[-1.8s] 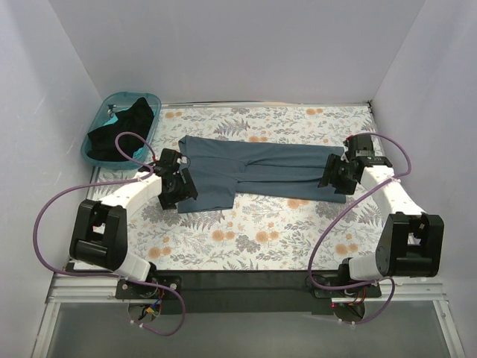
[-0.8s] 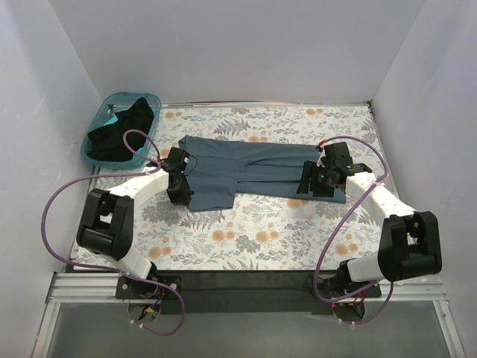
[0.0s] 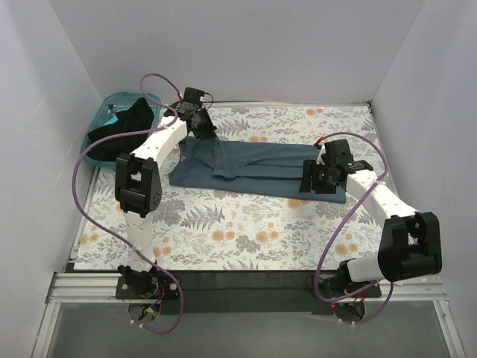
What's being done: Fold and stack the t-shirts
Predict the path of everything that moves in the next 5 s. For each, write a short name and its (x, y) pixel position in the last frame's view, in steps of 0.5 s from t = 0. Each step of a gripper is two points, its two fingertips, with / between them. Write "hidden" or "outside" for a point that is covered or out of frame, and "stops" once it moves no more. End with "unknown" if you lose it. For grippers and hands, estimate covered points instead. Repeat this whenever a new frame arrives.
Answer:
slate-blue t-shirt: (253, 167) (253, 166) (253, 166) (253, 167) (253, 170) (252, 180) (253, 195) stops
robot's left gripper: (214, 136)/(216, 135) (215, 129)/(217, 128) (212, 135)/(214, 133) (197, 149)/(213, 138) (187, 169)/(196, 164) (179, 189)/(185, 185) (166, 209)/(181, 198) (168, 210)/(183, 199) (171, 213)/(186, 203) (172, 216)/(186, 206) (172, 222)/(184, 214)
robot's right gripper: (300, 191)/(314, 191) (303, 188)/(318, 188) (305, 186)/(320, 187) (305, 184)/(320, 184) (304, 188)/(317, 188) (306, 199)/(320, 201) (298, 198)/(312, 197) (230, 182)/(237, 173) (211, 192)/(214, 183) (214, 185)/(214, 184) (241, 175)/(243, 174)

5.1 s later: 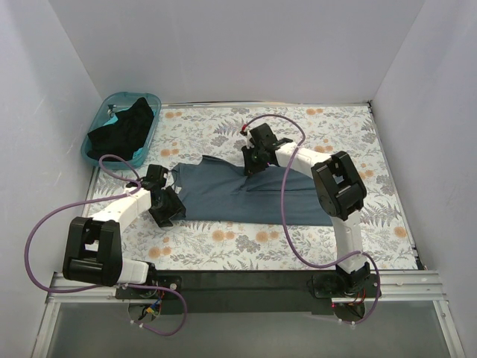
robot's left gripper: (172, 224)/(184, 215) (171, 210)/(183, 200) (180, 168)/(196, 159) (200, 155)/(213, 155) (203, 153)/(212, 155) (204, 154)/(214, 155) (208, 156)/(211, 157) (208, 158)/(210, 159) (206, 153)/(208, 153) (204, 154)/(206, 154) (203, 155)/(205, 155)
robot's right gripper: (244, 174)/(247, 173) (244, 170)/(250, 169) (250, 167)/(256, 166) (259, 178)/(265, 176) (264, 183)/(270, 181) (269, 179)/(278, 176) (280, 183)/(290, 180) (283, 182)/(293, 179) (270, 180)/(278, 178) (251, 174)/(257, 173) (244, 171)/(250, 170)

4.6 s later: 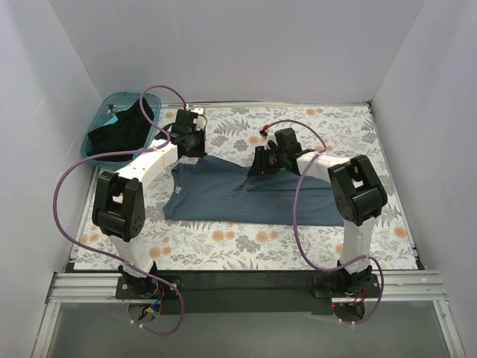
robot's left gripper: (203, 154)/(206, 154) (202, 156)/(205, 156) (196, 160)/(198, 160) (189, 162)/(191, 161) (185, 165)/(187, 164) (184, 162)/(186, 162) (184, 178)/(187, 177) (182, 191)/(188, 188) (181, 189)/(195, 181) (188, 194)/(197, 188) (187, 189)/(193, 185)
robot's right gripper: (248, 174)/(254, 173) (244, 170)/(248, 170) (245, 169)/(245, 169) (240, 176)/(241, 175) (239, 172)/(239, 172) (237, 177)/(238, 176) (238, 185)/(239, 184) (236, 198)/(239, 195) (237, 203)/(241, 199) (239, 194)/(244, 190) (238, 199)/(242, 196)

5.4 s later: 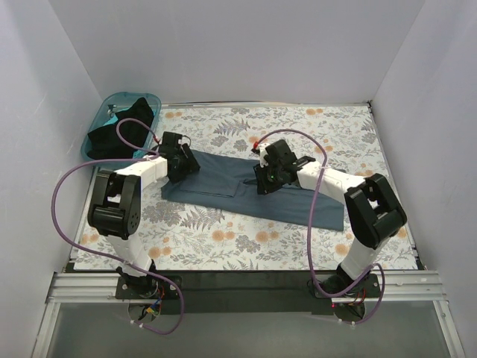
slate-blue t-shirt: (255, 190) (255, 191) (257, 194) (253, 190) (250, 188) (248, 187) (240, 180) stops
robot's left gripper: (183, 178)/(197, 169) (196, 183)/(211, 175) (206, 160)/(220, 155) (212, 137)/(229, 134) (215, 148)/(233, 143) (225, 153)/(236, 150) (227, 142)/(245, 141) (216, 131)/(242, 127) (195, 198)/(219, 191) (200, 235)/(221, 228) (204, 244)/(219, 239)
robot's right gripper: (257, 193)/(263, 190) (282, 215)/(289, 212) (260, 233)/(265, 229) (238, 221)/(243, 216) (273, 220)/(279, 215) (269, 233)/(274, 229) (243, 230)/(249, 225) (260, 203)/(268, 198) (281, 221)/(290, 219) (276, 234)/(285, 233) (271, 241)/(280, 240)

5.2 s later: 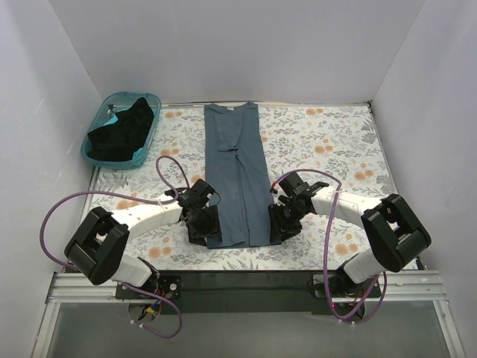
slate-blue t-shirt: (240, 180) (240, 180) (240, 181) (239, 189) (237, 179) (235, 167) (234, 162) stops
robot's left gripper: (206, 244)/(221, 240) (208, 245)/(222, 241) (210, 246)/(217, 244) (213, 251)/(216, 251) (215, 236)/(217, 236) (207, 182)/(209, 181) (205, 173)/(208, 172) (201, 177)/(209, 175) (211, 169)/(224, 167) (224, 200)/(230, 199) (223, 195)/(231, 194)
robot's right gripper: (270, 241)/(279, 240) (270, 241)/(280, 240) (275, 240)/(280, 240) (279, 243)/(280, 243) (277, 215)/(279, 215) (267, 173)/(268, 173) (263, 170)/(264, 170) (263, 172)/(266, 171) (257, 165)/(264, 163) (248, 180)/(252, 179) (252, 150)/(257, 150)

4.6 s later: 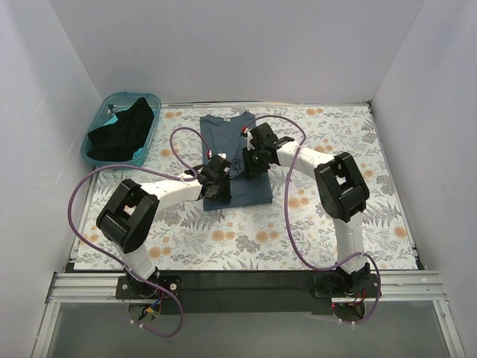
robot's left gripper: (225, 199)/(231, 199) (219, 186)/(227, 185) (212, 170)/(218, 167) (205, 170)/(216, 165) (209, 197)/(212, 196) (209, 203)/(211, 202) (207, 211)/(209, 210) (207, 176)/(212, 173) (208, 169)/(213, 166) (189, 173)/(208, 163) (191, 210)/(213, 201)
robot's right gripper: (246, 176)/(250, 175) (252, 151)/(257, 150) (253, 157)/(258, 157) (259, 160)/(262, 161) (228, 194)/(231, 194) (243, 198)/(245, 199) (256, 199)/(259, 200) (252, 157)/(255, 157) (254, 161)/(258, 162) (266, 156)/(274, 157) (271, 195)/(294, 194)

